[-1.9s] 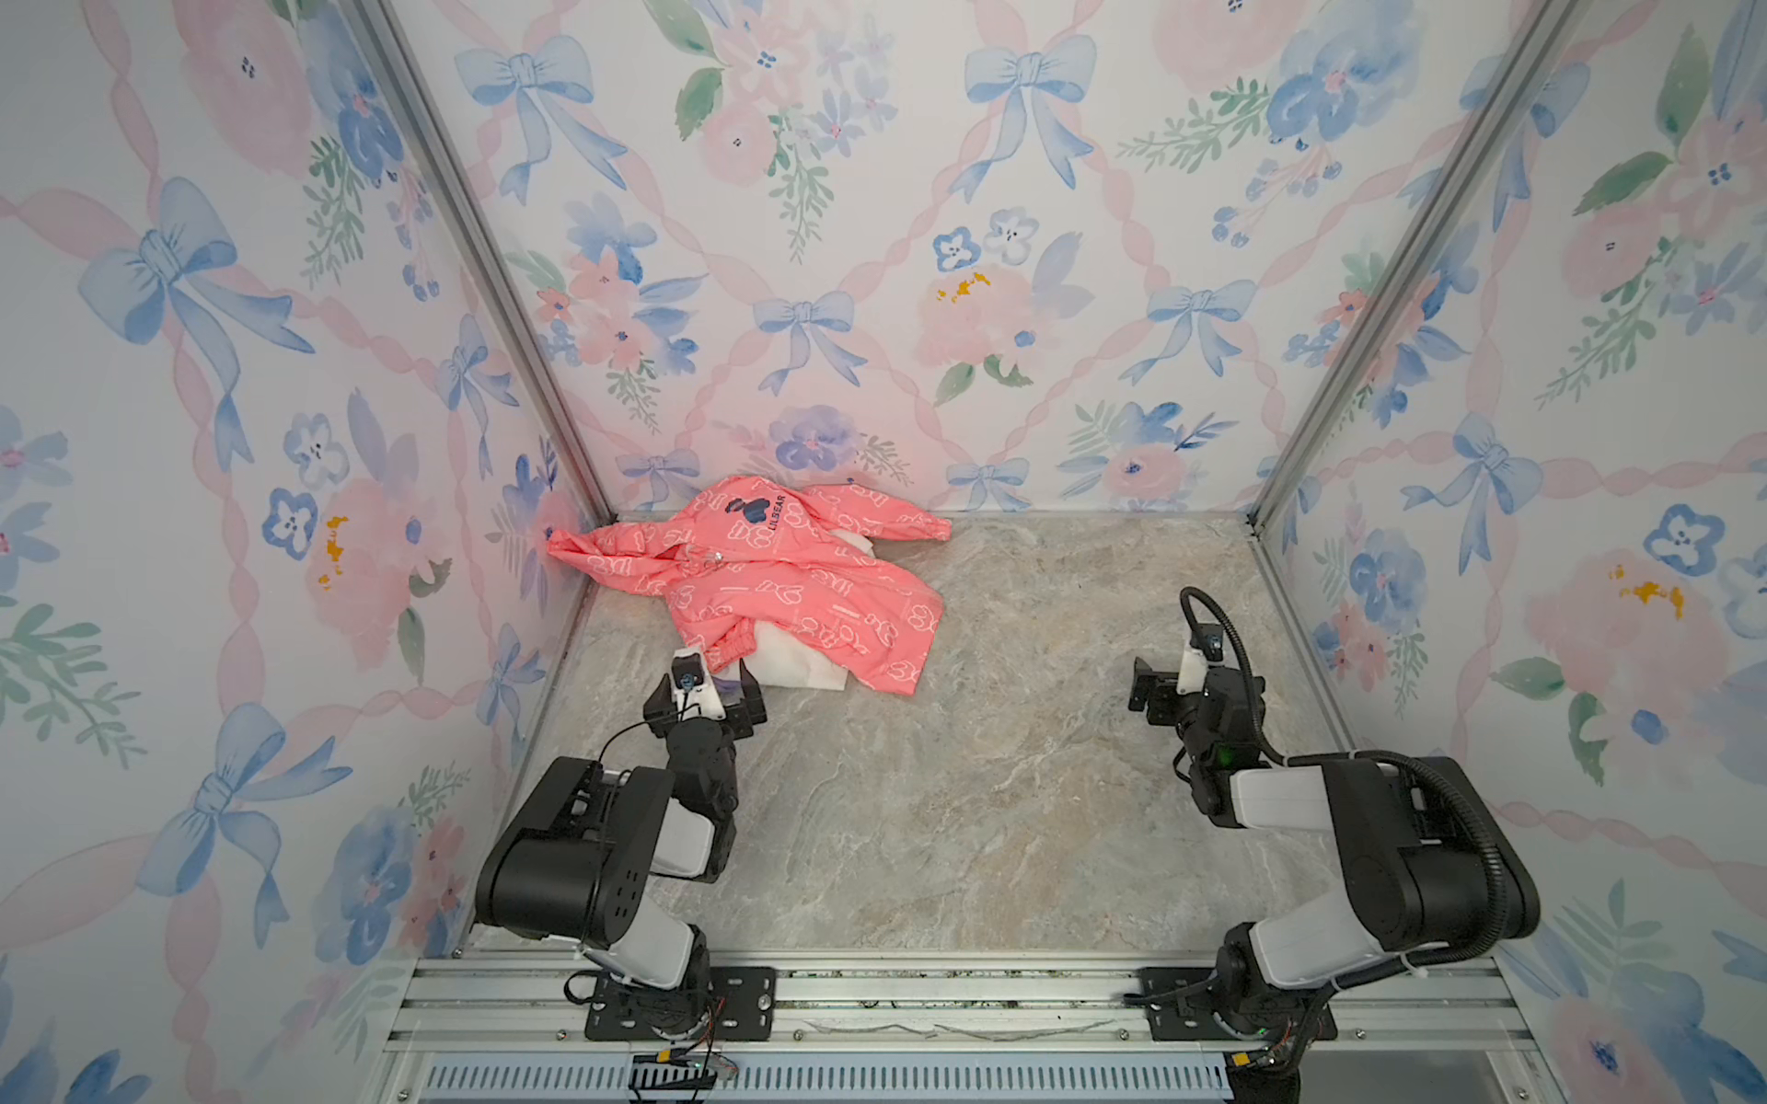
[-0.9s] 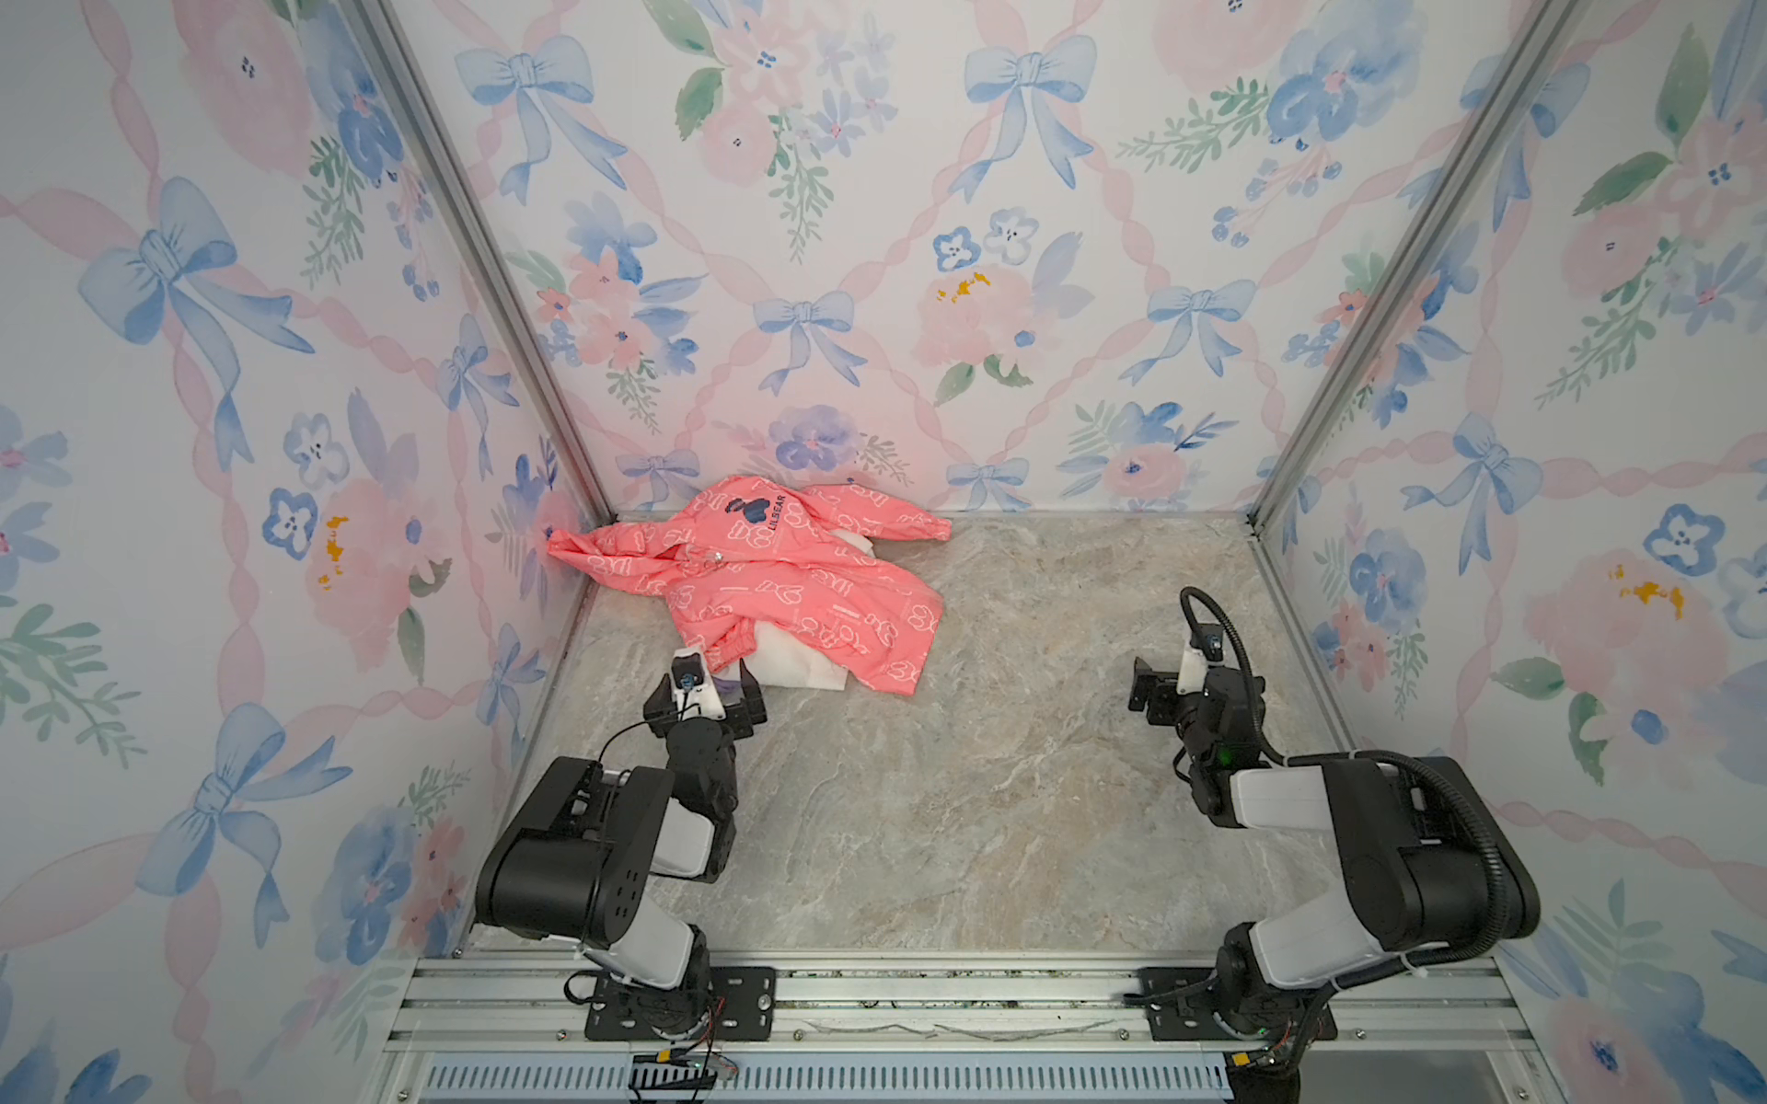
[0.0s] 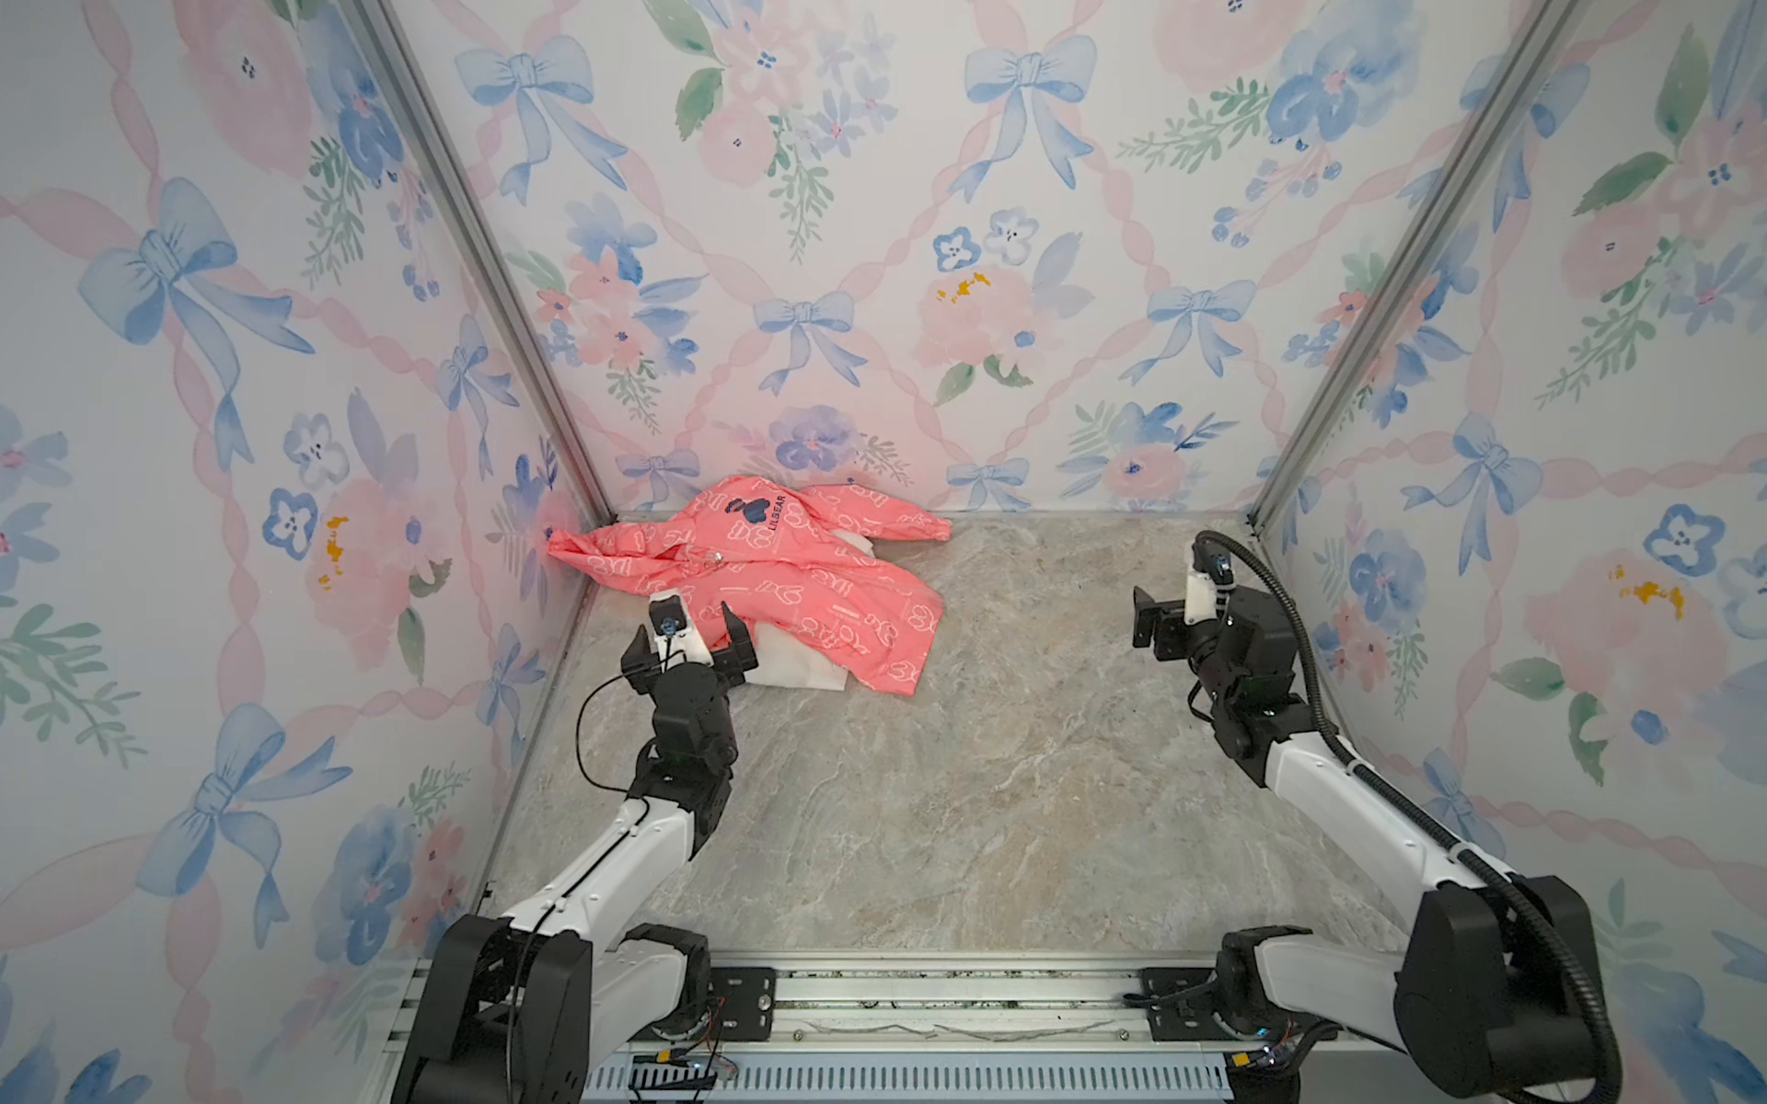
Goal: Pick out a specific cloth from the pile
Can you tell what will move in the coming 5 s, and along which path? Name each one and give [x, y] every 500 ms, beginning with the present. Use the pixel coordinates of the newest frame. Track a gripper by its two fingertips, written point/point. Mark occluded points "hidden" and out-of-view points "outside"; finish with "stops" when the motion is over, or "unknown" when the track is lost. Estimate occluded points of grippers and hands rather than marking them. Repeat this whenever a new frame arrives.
purple cloth: hidden [710, 640] [710, 640] [710, 640] [710, 640] [710, 640] [710, 640] [707, 637] [698, 626] [686, 611] [675, 598]
robot's left gripper: [648, 627]/[724, 606] [662, 631]/[733, 606] [687, 651]/[735, 615] [689, 677]/[712, 648] [699, 692]/[715, 669] [707, 697]/[717, 682] [710, 687]/[713, 683] [703, 666]/[704, 664] [673, 602]/[675, 601] [648, 559]/[649, 558] [615, 506]/[616, 505]
robot's right gripper: [1135, 591]/[1209, 583] [1145, 564]/[1223, 553] [1070, 609]/[1134, 600] [1018, 629]/[1077, 617] [994, 626]/[1052, 611] [993, 625]/[1050, 609] [990, 618]/[1047, 602] [986, 616]/[1044, 599] [970, 618]/[1027, 599] stops

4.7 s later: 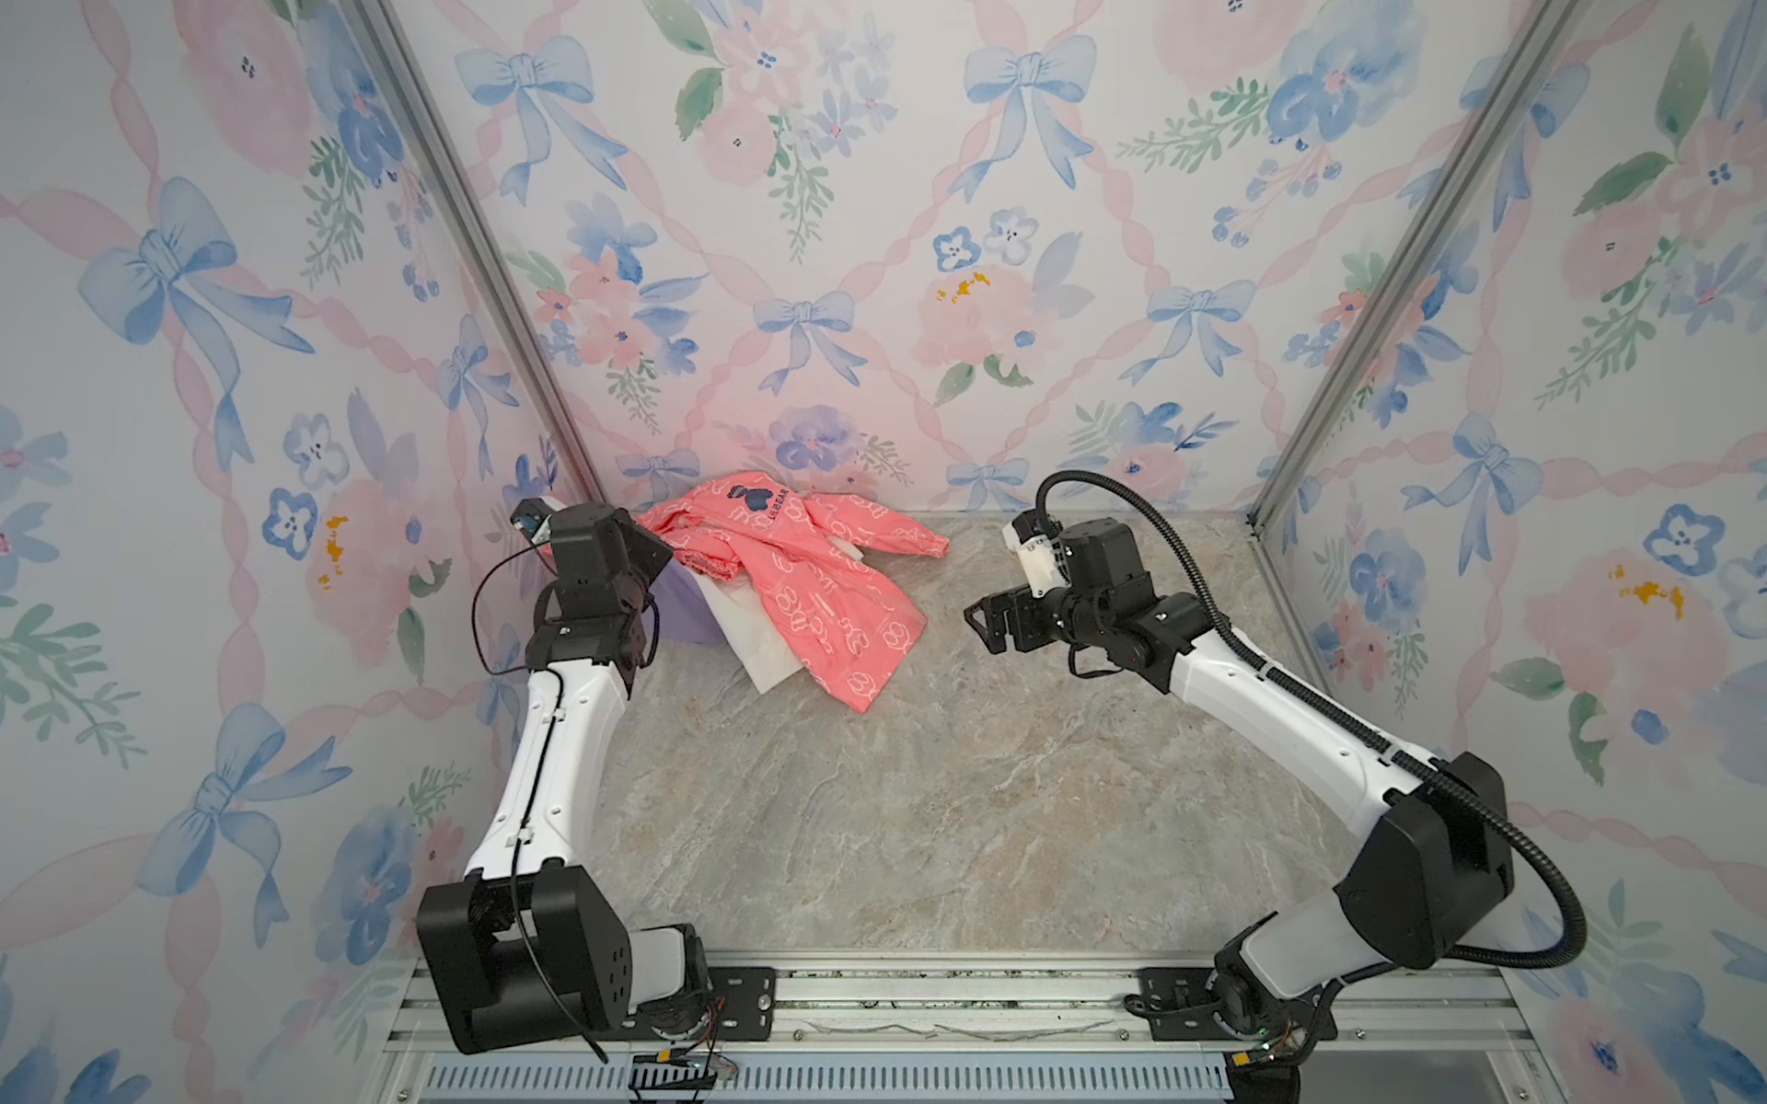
purple cloth: [682, 604] [671, 593] [663, 585] [653, 575] [650, 563] [650, 567] [678, 610] [738, 642] [794, 646] [837, 653] [820, 649]
white cloth: [768, 615] [762, 613] [762, 613] [760, 620] [759, 621] [759, 633] [759, 660] [759, 668] hidden hidden [770, 671]
robot's left gripper: [633, 538]/[634, 537] [609, 494]/[610, 492] [598, 469]/[599, 467] [584, 431]/[586, 429] [583, 372]/[585, 370] [568, 298]/[570, 297] [637, 296]/[640, 296] [831, 418]/[833, 418] [979, 524]/[981, 525] [1040, 607]/[1068, 613] [961, 511]/[1028, 515]
robot's right gripper: [966, 615]/[1023, 595] [966, 615]/[1023, 595] [966, 615]/[1023, 595] [966, 616]/[1023, 595] [966, 617]/[1023, 596] [966, 619]/[1023, 597] [966, 619]/[1023, 597] [971, 618]/[1029, 598] [1020, 606]/[1084, 598] [1117, 600]/[1185, 621] [1119, 599]/[1185, 626]

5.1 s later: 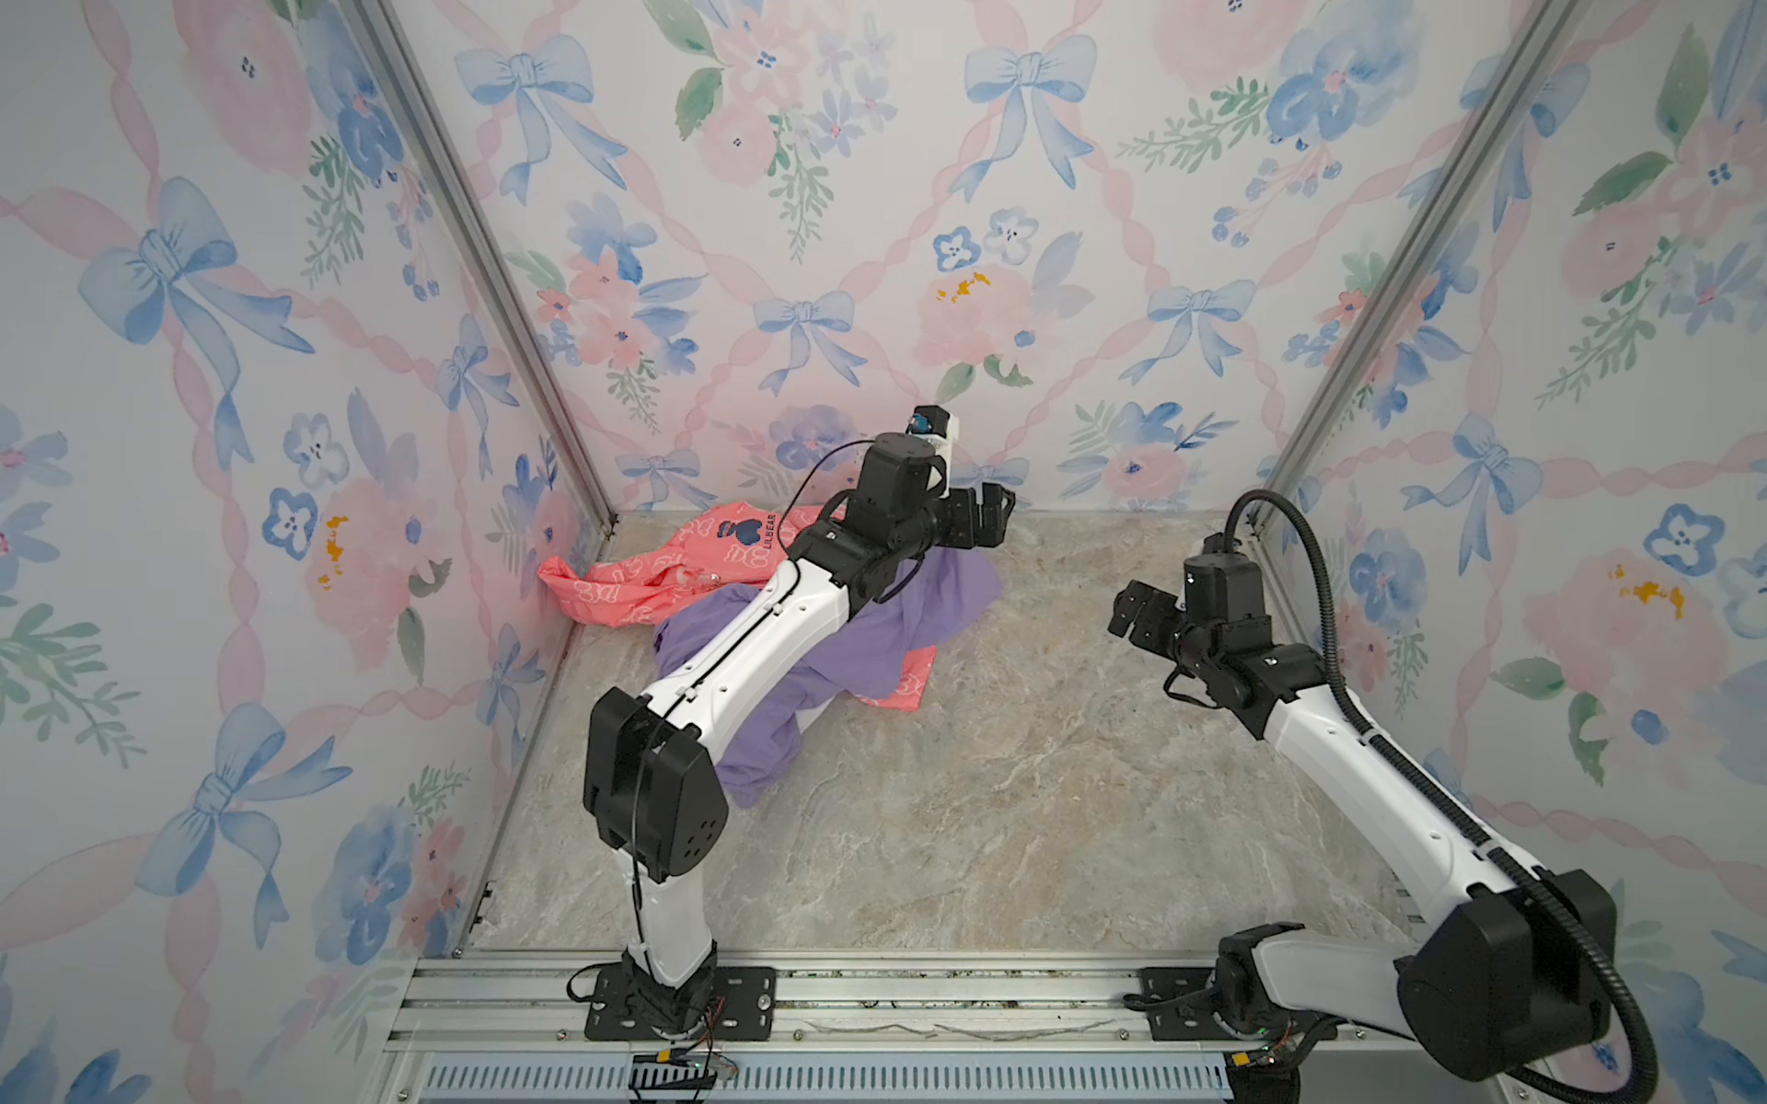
purple cloth: [817, 649] [812, 668] [812, 668] [812, 668] [816, 661] [817, 647] [815, 639] [814, 638] [814, 638] [804, 623] [800, 584]
robot's left gripper: [948, 497]/[1015, 501] [962, 568]/[1015, 580] [955, 566]/[1003, 575] [943, 554]/[991, 563] [913, 549]/[967, 556] [839, 516]/[906, 514] [720, 561]/[777, 528] [725, 602]/[759, 565] [761, 595]/[775, 578] [751, 543]/[752, 541] [706, 439]/[708, 438]
robot's right gripper: [1119, 599]/[1185, 625] [1097, 598]/[1163, 618] [1005, 602]/[1050, 597] [944, 605]/[963, 596] [948, 580]/[950, 580] [952, 536]/[954, 536] [952, 488]/[954, 487] [951, 485]/[952, 484] [953, 485]/[954, 484] [958, 499]/[959, 499] [965, 508]/[967, 508]

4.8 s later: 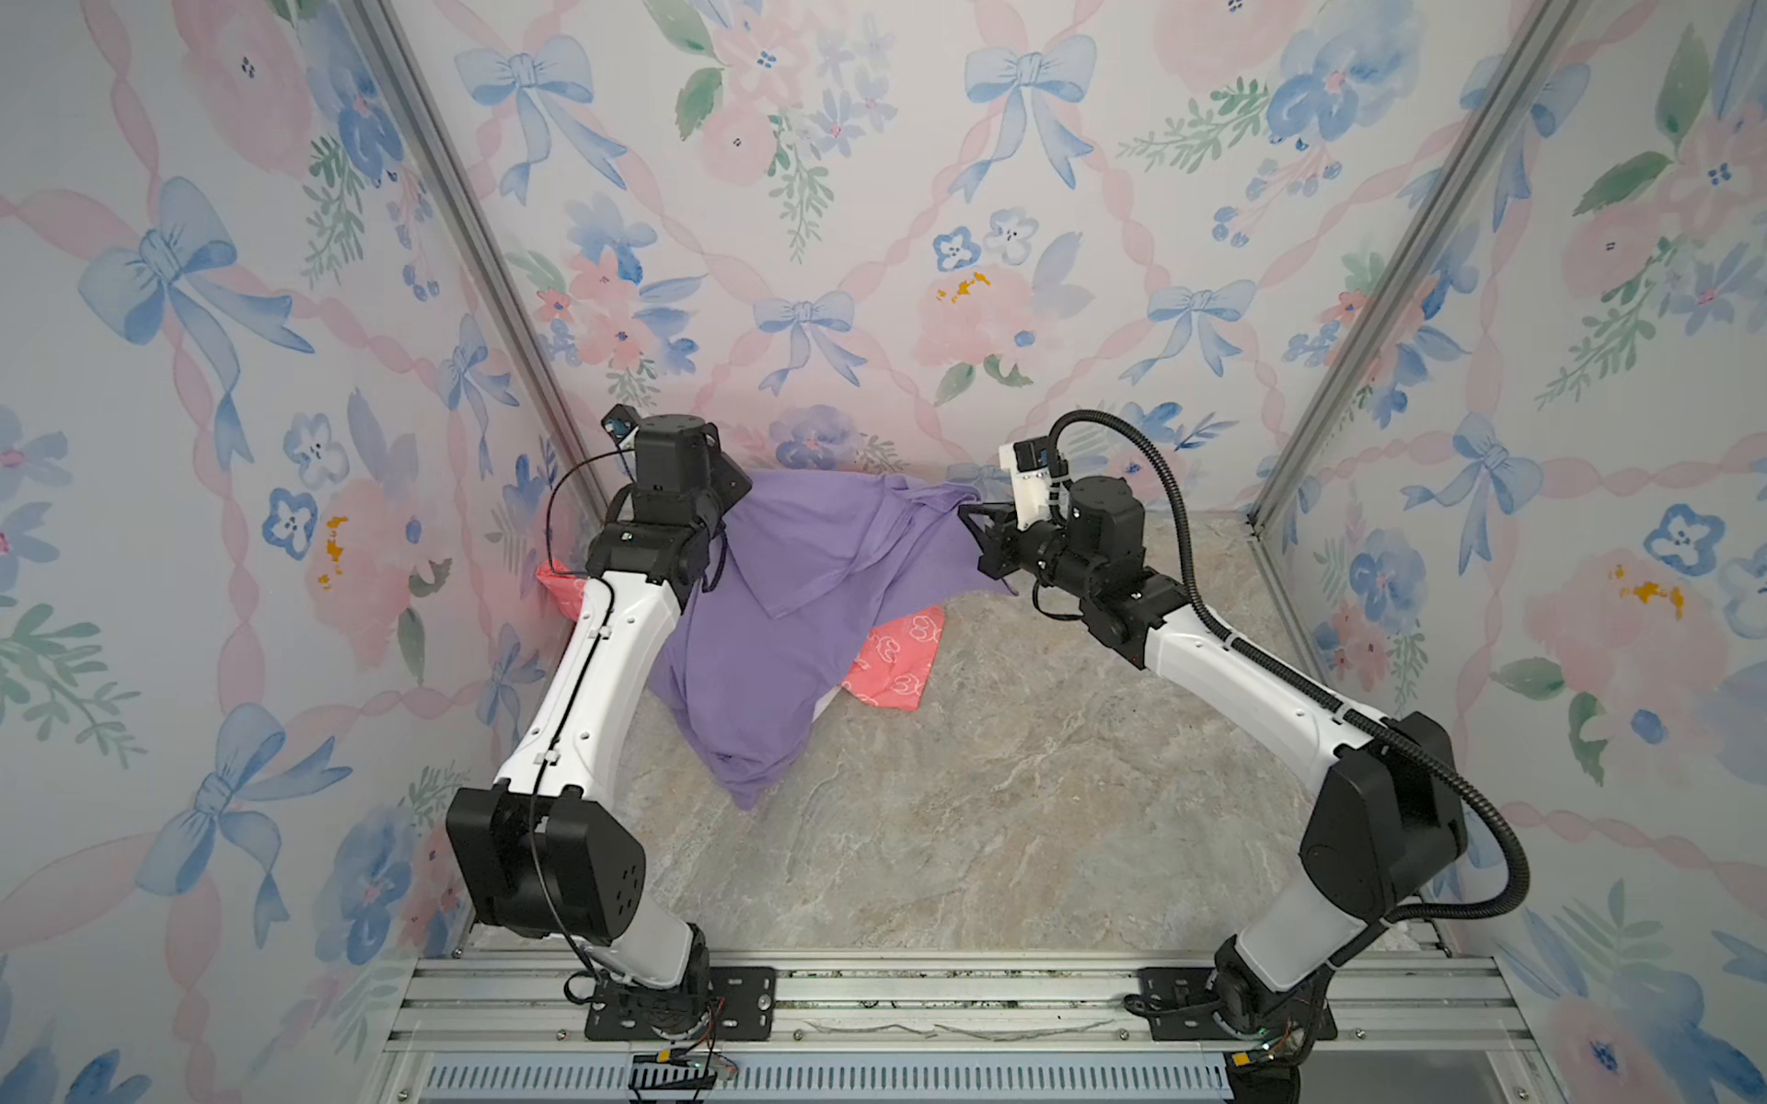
purple cloth: [795, 599] [811, 554] [854, 516] [947, 480] [1053, 494] [1141, 507] [1183, 511] [1213, 514] [1180, 524] [1172, 562] [1176, 598]
robot's left gripper: [713, 470]/[715, 469] [720, 356]/[722, 355] [830, 284]/[832, 283] [959, 266]/[961, 266] [1028, 299]/[1030, 298] [1060, 378]/[1061, 377] [1091, 441]/[1093, 440] [1039, 509]/[1078, 487] [957, 450]/[1008, 428] [941, 467]/[994, 448] [926, 459]/[984, 441]
robot's right gripper: [962, 509]/[964, 508] [976, 506]/[978, 505] [1024, 458]/[1025, 457] [1127, 387]/[1129, 387] [1330, 302]/[1333, 302] [1337, 328]/[1340, 329] [1399, 281]/[1401, 282] [1333, 280]/[1335, 280] [1282, 248]/[1284, 249] [1308, 354]/[1310, 355] [1299, 508]/[1302, 509]

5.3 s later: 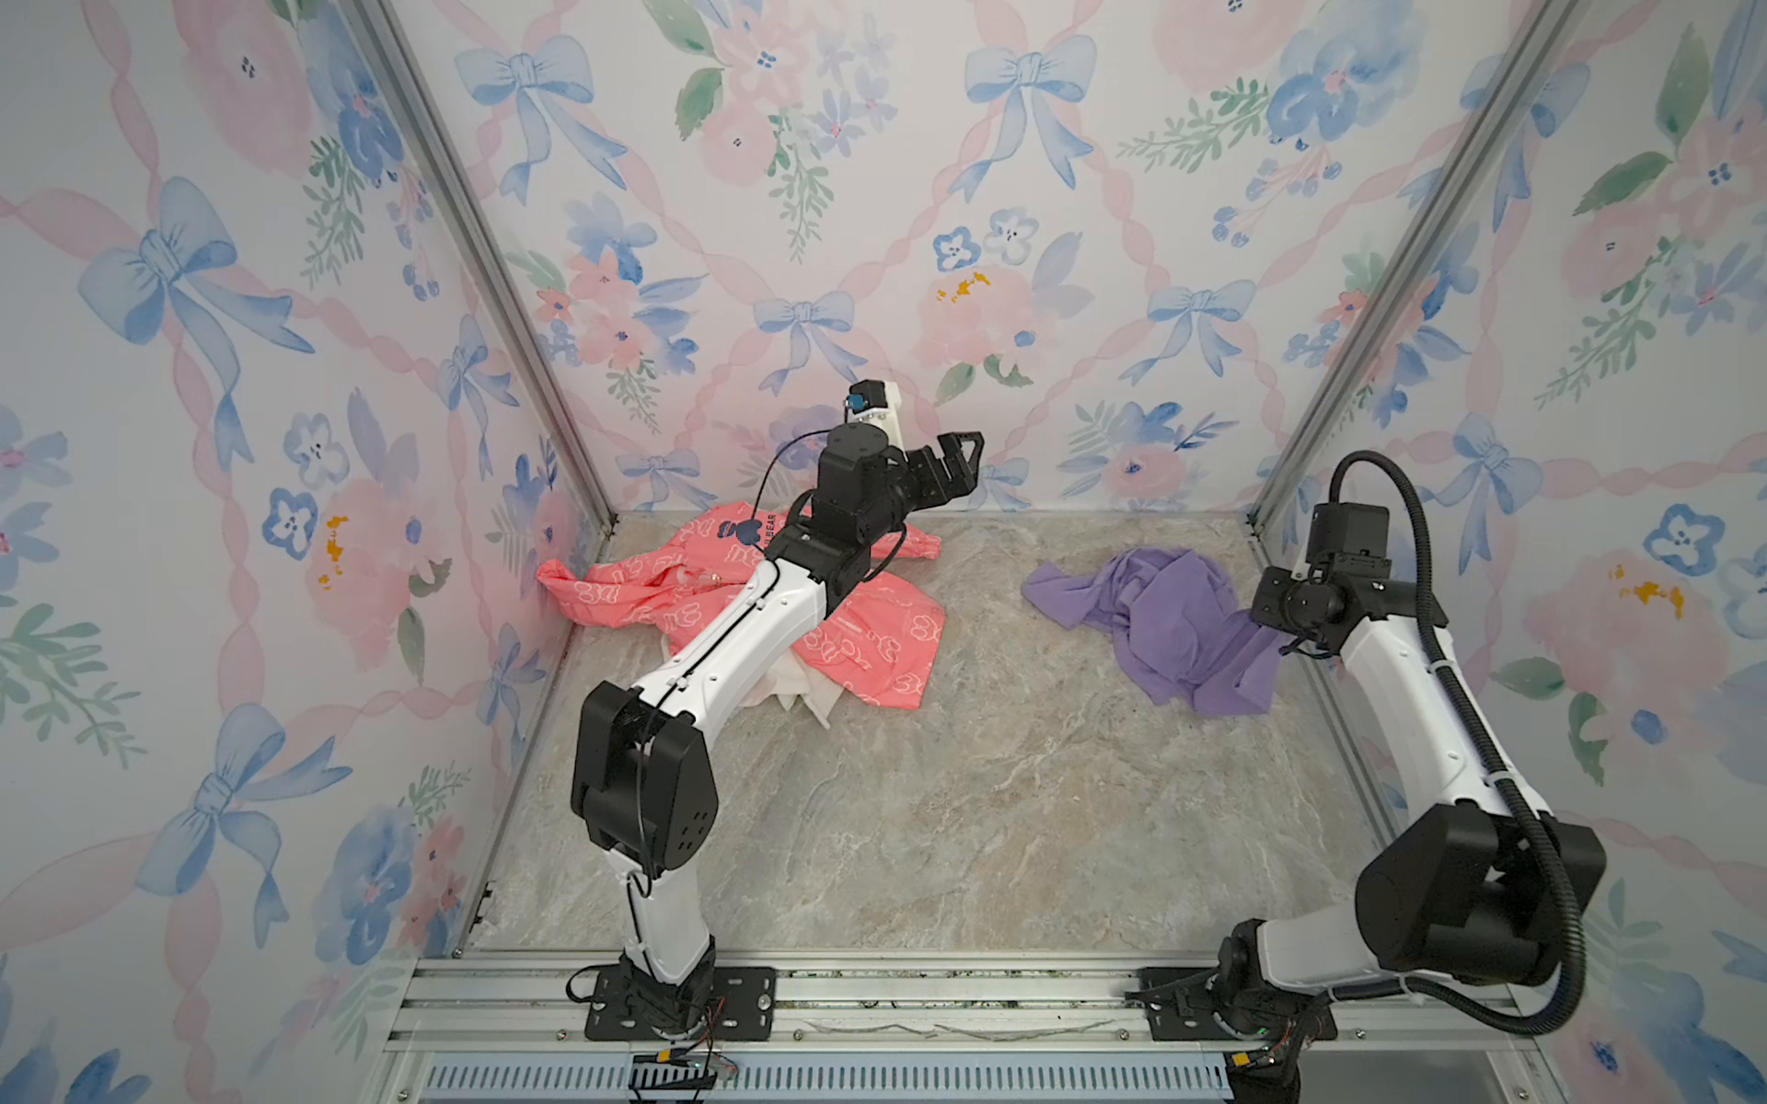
robot's left gripper: [921, 455]/[980, 439] [914, 464]/[973, 447] [903, 467]/[962, 450] [877, 468]/[937, 450] [798, 486]/[863, 466] [691, 599]/[763, 579] [669, 665]/[739, 645] [669, 657]/[741, 639] [668, 665]/[741, 648] [673, 681]/[745, 668] [678, 676]/[747, 665]
robot's right gripper: [1284, 605]/[1286, 605] [1243, 681]/[1250, 683] [1156, 666]/[1170, 672] [1120, 668]/[1158, 687] [1142, 596]/[1207, 621] [1171, 596]/[1239, 612] [1160, 631]/[1228, 644] [1159, 619]/[1226, 631] [1159, 636]/[1228, 645] [1145, 656]/[1212, 662] [1136, 658]/[1202, 660]

